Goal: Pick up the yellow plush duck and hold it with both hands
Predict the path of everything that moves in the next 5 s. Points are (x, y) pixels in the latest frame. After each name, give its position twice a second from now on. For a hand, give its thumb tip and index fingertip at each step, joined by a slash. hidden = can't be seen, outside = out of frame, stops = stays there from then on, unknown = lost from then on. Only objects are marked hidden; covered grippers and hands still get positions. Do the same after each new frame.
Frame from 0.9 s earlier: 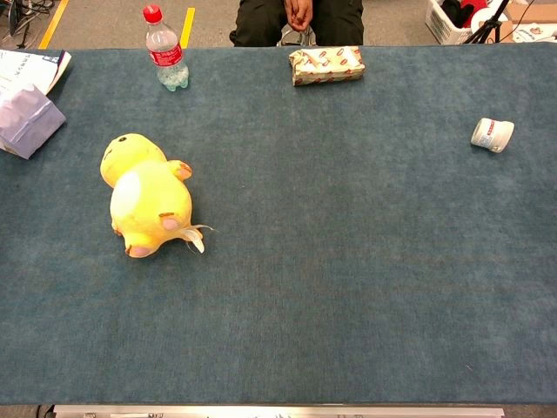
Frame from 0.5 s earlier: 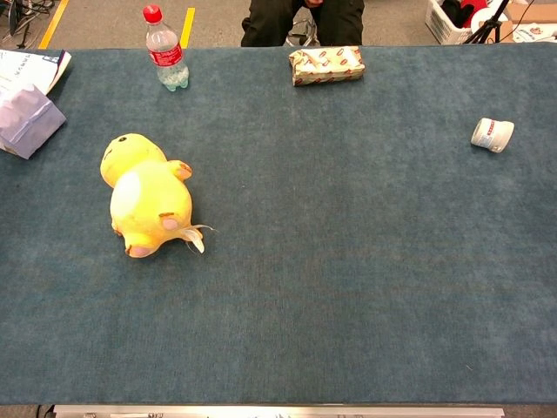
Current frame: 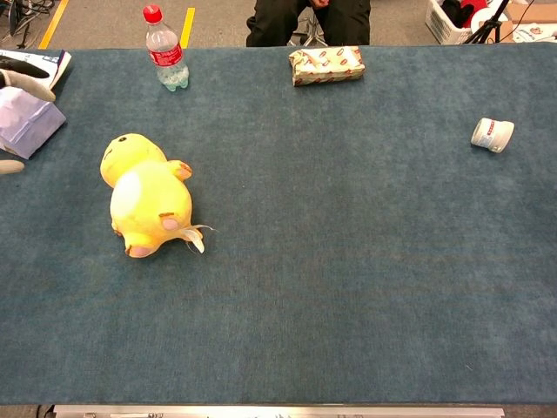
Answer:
yellow plush duck: (148, 196) (148, 196) (148, 196) (146, 195) (135, 192) (122, 177) (123, 146) (145, 130) (158, 117) (169, 114) (178, 120)
left robot hand: (23, 166)/(54, 98) (69, 174)/(117, 116) (103, 183)/(163, 134) (113, 191)/(178, 153) (105, 192)/(160, 157) (94, 183)/(132, 143) (96, 165)/(121, 111) (124, 158)/(139, 96) (140, 150)/(151, 86) (152, 147)/(162, 83) (159, 152)/(170, 88)
right robot hand: outside outside outside outside outside (516, 118)/(507, 2) (410, 135)/(382, 11) (318, 155)/(280, 17) (266, 153)/(231, 15) (231, 149)/(202, 18) (215, 152)/(187, 30)
human hand on the left: (318, 2)/(318, 9) (321, 2)/(323, 10) (321, 4)/(322, 13) (318, 9)/(318, 20) (323, 8)/(324, 19) stops
human hand on the right: (321, 2)/(319, 7) (326, 2)/(324, 8) (327, 4)/(327, 11) (324, 15)/(326, 24) (327, 17)/(327, 28) stops

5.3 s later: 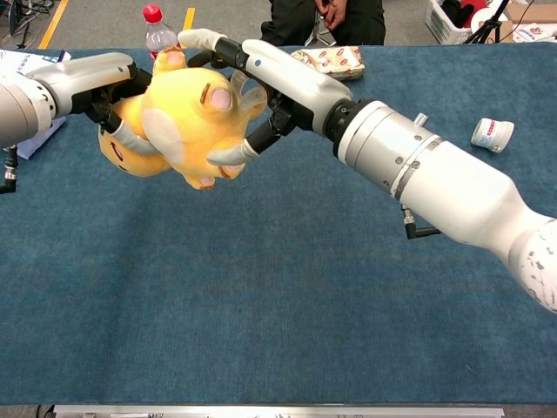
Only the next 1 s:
right robot hand: (208, 158)/(178, 38) (210, 130)/(183, 55) (222, 107)/(198, 64)

